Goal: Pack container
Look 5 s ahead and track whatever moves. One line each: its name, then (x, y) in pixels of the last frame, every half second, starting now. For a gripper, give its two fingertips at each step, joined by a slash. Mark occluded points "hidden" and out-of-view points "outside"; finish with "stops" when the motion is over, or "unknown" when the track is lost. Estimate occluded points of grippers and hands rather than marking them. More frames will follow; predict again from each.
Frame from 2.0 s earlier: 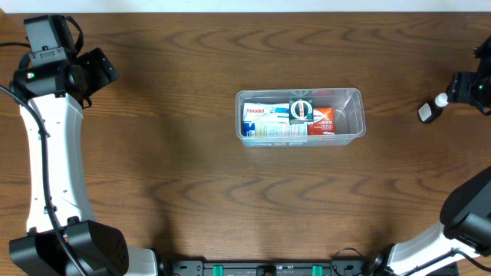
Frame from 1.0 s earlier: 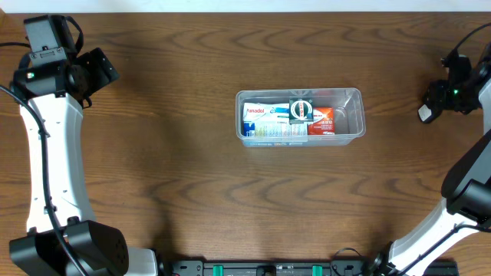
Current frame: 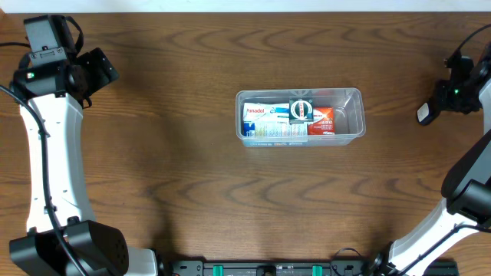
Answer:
small dark bottle with white cap: (431, 109) (418, 80) (386, 76) (360, 86) (352, 99) (347, 108) (346, 111) stops
robot's right gripper: (434, 101)/(442, 102) (423, 72)/(431, 72) (381, 62)/(390, 61) (353, 73)/(361, 72) (350, 88)/(358, 87) (342, 98)/(350, 97) (345, 98)/(353, 98) (344, 98)/(351, 99) (341, 98)/(348, 99) (340, 103)/(347, 103) (336, 101)/(353, 102)

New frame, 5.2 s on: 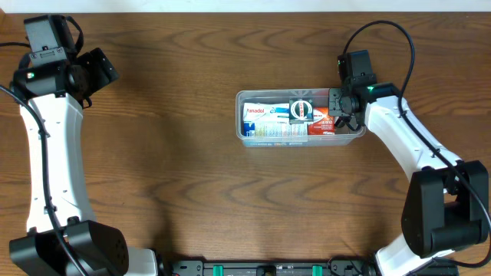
robot's right gripper: (336, 102)/(355, 102) (359, 70)/(392, 72) (406, 106)/(452, 112) (403, 165)/(454, 162) (399, 259)/(457, 244) outside/(454, 269) (395, 274)/(467, 252) (365, 177)/(425, 158) (351, 157)/(402, 140) (356, 150)/(405, 141) (350, 154)/(395, 145)

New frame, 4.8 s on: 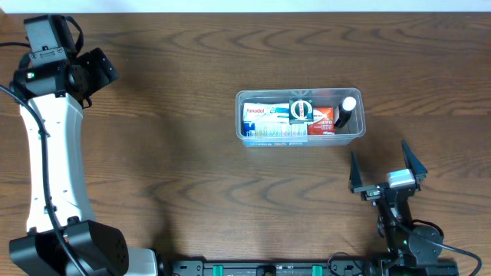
robot's left gripper: (64, 92)/(102, 70) (64, 92)/(102, 70) (64, 92)/(102, 70) (63, 92)/(102, 70) (67, 102)/(104, 80) (91, 179)/(128, 157) (114, 181)/(148, 162) (119, 168)/(153, 153) (120, 168)/(154, 154) (122, 162)/(160, 152) (122, 160)/(162, 153)
robot's right gripper: (353, 151)/(400, 143) (347, 158)/(390, 149) stops

